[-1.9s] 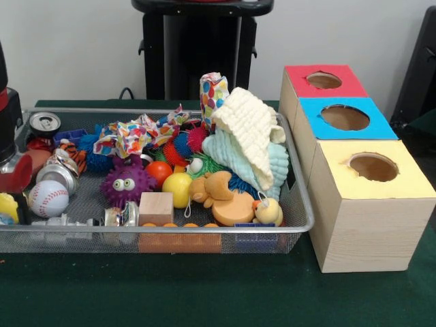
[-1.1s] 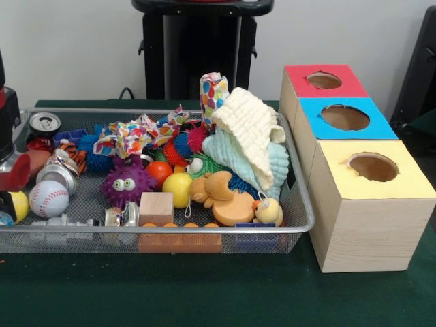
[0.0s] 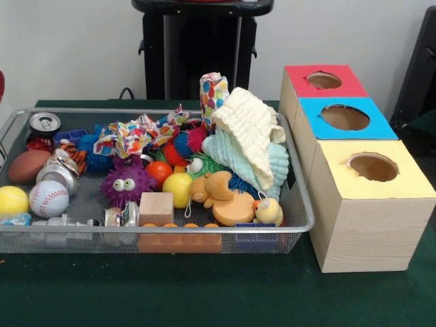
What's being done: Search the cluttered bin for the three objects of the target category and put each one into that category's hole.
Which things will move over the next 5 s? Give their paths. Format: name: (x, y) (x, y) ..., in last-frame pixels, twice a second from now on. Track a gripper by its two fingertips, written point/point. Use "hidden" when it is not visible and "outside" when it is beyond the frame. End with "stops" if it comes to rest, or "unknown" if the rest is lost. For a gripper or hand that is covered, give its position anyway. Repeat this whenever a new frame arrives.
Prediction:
black two-finger gripper: outside outside (0, 179)/(8, 178) (18, 188)/(29, 187) (30, 191)/(41, 190) (34, 185)/(45, 184) (35, 181)/(47, 180) (41, 200)/(52, 200) (37, 225)/(48, 225) (34, 229)/(46, 229) (19, 222)/(30, 222)

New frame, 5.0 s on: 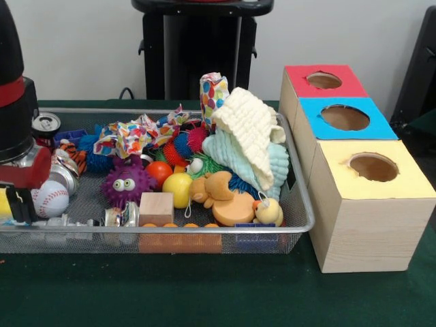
yellow tennis ball: (10, 204) (11, 203) (11, 203) (11, 203) (11, 203) (11, 201) (13, 193) (18, 187) stops
black two-finger gripper: (20, 222)/(31, 223) (2, 218)/(13, 219) (0, 219)/(23, 221) (0, 219)/(25, 221) (0, 223)/(28, 224) (0, 224)/(26, 225) (1, 231)/(28, 232) (12, 235)/(23, 235) (6, 238)/(17, 238) (0, 231)/(11, 232) (0, 228)/(17, 229)

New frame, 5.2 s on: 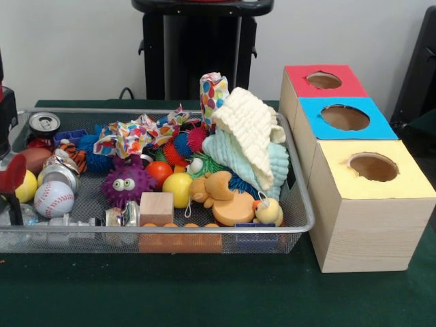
white baseball: (54, 200) (54, 200) (54, 200) (58, 199) (59, 198) (59, 198) (59, 198) (59, 198) (61, 198) (71, 199) (80, 200)
crushed clear plastic bottle: (15, 224) (15, 224) (15, 224) (15, 224) (15, 224) (14, 224) (14, 223) (14, 223) (22, 223) (27, 222) (29, 221)
black two-finger gripper: (0, 228)/(18, 228) (0, 222)/(20, 223) (0, 216)/(31, 216) (4, 210)/(38, 212) (1, 214)/(35, 215) (0, 226)/(21, 227) (0, 231)/(15, 232) (0, 232)/(15, 233) (3, 225)/(32, 227) (9, 222)/(41, 224) (11, 221)/(44, 223)

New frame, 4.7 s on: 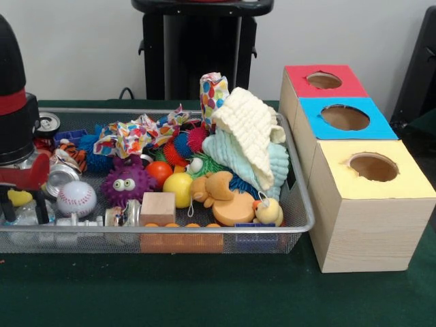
white baseball: (76, 200) (82, 200) (81, 199) (92, 193) (99, 188) (99, 187) (99, 187) (96, 187) (94, 186) (91, 184) (87, 184)
crushed clear plastic bottle: (29, 221) (30, 221) (35, 218) (52, 211) (60, 208) (62, 207) (62, 207) (57, 207) (54, 207) (54, 207) (50, 208)
purple spiky monster toy: (128, 183) (128, 183) (128, 183) (132, 181) (137, 180) (138, 180) (137, 180) (135, 181) (133, 181) stops
crumpled polka-dot paper: (123, 140) (123, 140) (123, 140) (124, 139) (119, 141) (107, 147) (103, 149) (106, 150) (106, 150) (104, 150) (101, 150)
blue rubber strand ball: (96, 151) (96, 151) (96, 151) (99, 148) (101, 146) stops
black two-finger gripper: (11, 221)/(44, 223) (12, 221)/(45, 223) (16, 219)/(49, 222) (34, 211)/(66, 214) (44, 205)/(75, 207) (46, 202)/(77, 205) (47, 200)/(77, 203) (46, 195)/(77, 198) (44, 189)/(74, 193) (44, 186)/(70, 189) (53, 183)/(63, 184)

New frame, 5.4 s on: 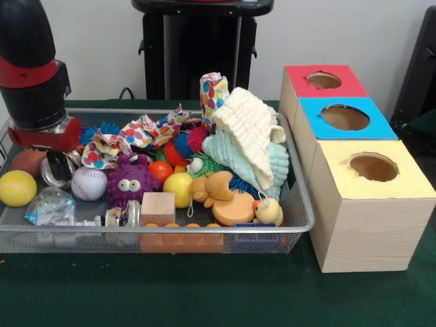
crushed silver can: (60, 168) (62, 162) (52, 172) stops
crumpled polka-dot paper: (106, 150) (112, 147) (126, 139) (132, 140) (141, 140) (141, 135) (133, 137) stops
black two-finger gripper: (58, 180)/(68, 180) (84, 157)/(94, 155) (115, 145)/(124, 141) (120, 151)/(129, 147) (134, 143)/(142, 139) (137, 129)/(146, 125) (115, 113)/(124, 111) (84, 90)/(95, 89) (44, 129)/(55, 128) (28, 161)/(39, 159) (30, 183)/(40, 181)

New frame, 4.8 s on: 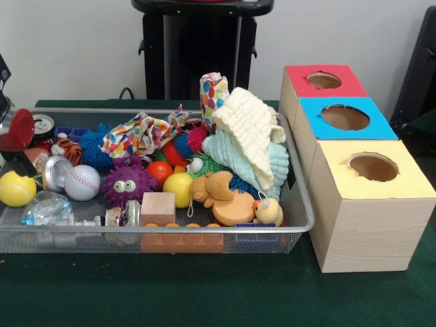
black two-finger gripper: (22, 176)/(33, 175) (41, 192)/(51, 189) (37, 208)/(48, 205) (24, 219)/(35, 216) (5, 230)/(16, 228) (12, 221)/(23, 219) (31, 207)/(42, 204) (44, 201)/(54, 198) (40, 207)/(51, 203) (25, 221)/(36, 218) (15, 230)/(26, 227)

